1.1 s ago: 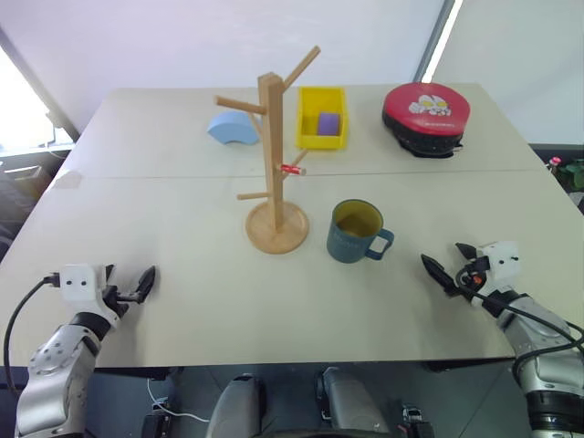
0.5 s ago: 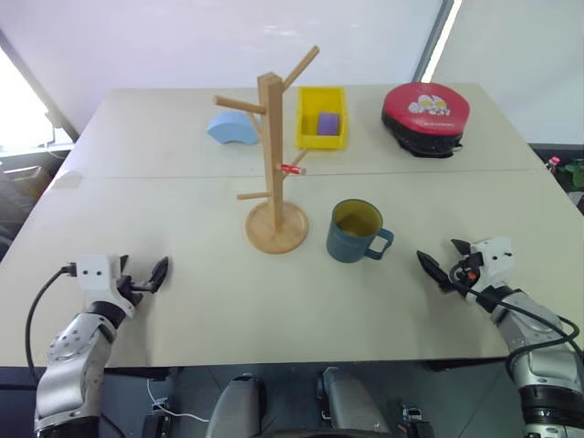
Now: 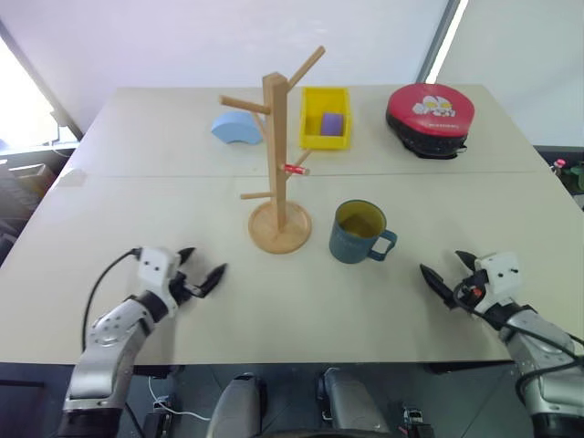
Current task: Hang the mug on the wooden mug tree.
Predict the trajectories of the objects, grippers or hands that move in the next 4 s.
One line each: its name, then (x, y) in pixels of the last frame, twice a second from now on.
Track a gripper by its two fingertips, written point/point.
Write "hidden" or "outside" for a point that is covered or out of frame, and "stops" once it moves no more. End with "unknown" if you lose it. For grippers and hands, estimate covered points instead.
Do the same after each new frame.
teal mug with yellow interior: (358, 232) (358, 232) (358, 232) (358, 235) (348, 242) (311, 235) (292, 209) (285, 197) (290, 202)
left gripper: (195, 247)/(226, 264) (259, 253)/(283, 283) (285, 261)/(305, 300) (283, 258)/(304, 298) (268, 251)/(290, 290) (238, 235)/(262, 269) (222, 218)/(247, 252) (220, 209)/(244, 243) (222, 208)/(247, 243)
right gripper: (420, 264)/(455, 251) (389, 273)/(423, 257) (371, 254)/(408, 242) (374, 246)/(400, 239) (372, 237)/(375, 233) (340, 206)/(342, 201) (322, 175)/(324, 168) (311, 168)/(317, 156) (304, 181)/(326, 143)

